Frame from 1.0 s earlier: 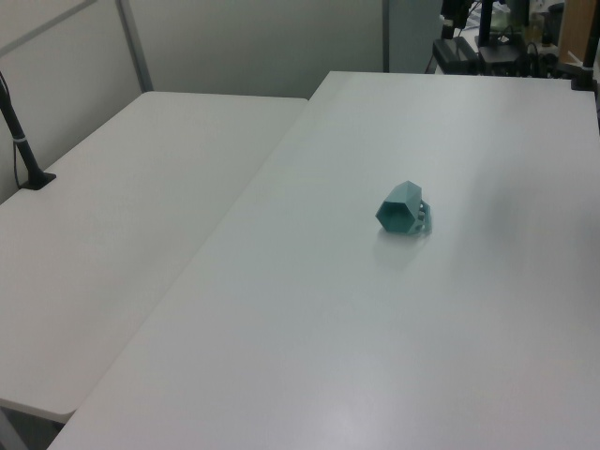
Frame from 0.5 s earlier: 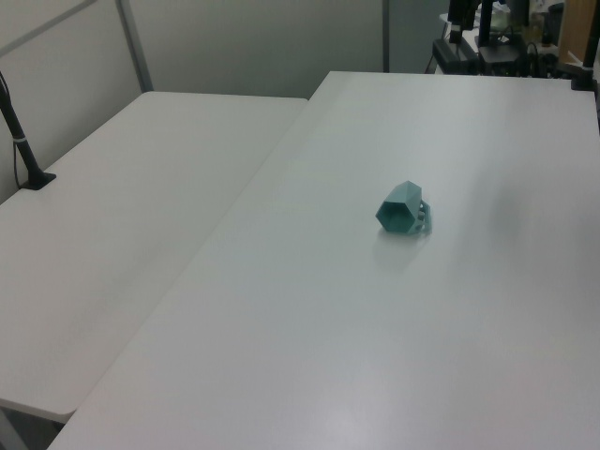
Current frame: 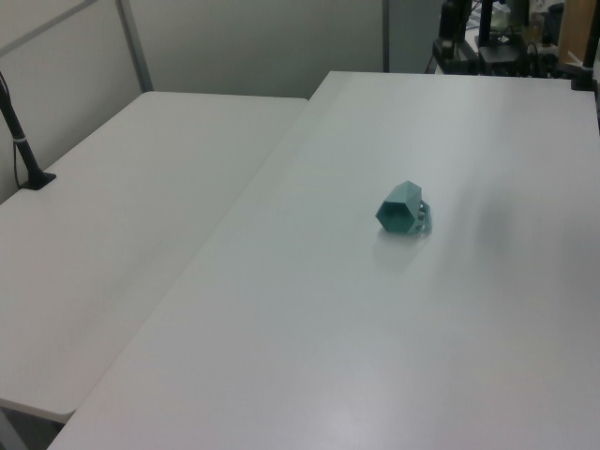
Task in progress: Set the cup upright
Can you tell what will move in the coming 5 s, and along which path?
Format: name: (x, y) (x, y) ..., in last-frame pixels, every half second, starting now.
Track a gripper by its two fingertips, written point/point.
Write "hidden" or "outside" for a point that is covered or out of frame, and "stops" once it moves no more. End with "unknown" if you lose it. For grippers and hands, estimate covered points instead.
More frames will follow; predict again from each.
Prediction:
teal hexagonal mug: (402, 208) (402, 208) (402, 208) (402, 208) (402, 208) (402, 208) (402, 208) (399, 206) (393, 195) (385, 189) (382, 192)
gripper: (458, 42)/(447, 58) (428, 103)/(420, 137) (412, 144)/(406, 186) (393, 170)/(387, 214) (387, 186)/(383, 229) (395, 186)/(392, 227) (404, 191)/(402, 214) (400, 190)/(399, 196) (397, 184)/(396, 188) (393, 169)/(391, 173) (387, 182)/(385, 185)

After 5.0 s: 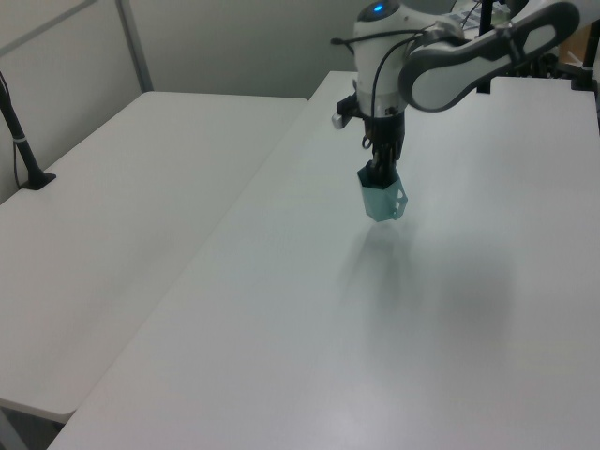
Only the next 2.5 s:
teal hexagonal mug: (382, 192) (408, 187) (411, 196) (409, 200) stops
gripper: (389, 181)/(387, 184) (416, 176)/(414, 179) (420, 186)/(418, 189) (420, 187)/(410, 195) (418, 168)/(399, 185) (415, 99)/(395, 111)

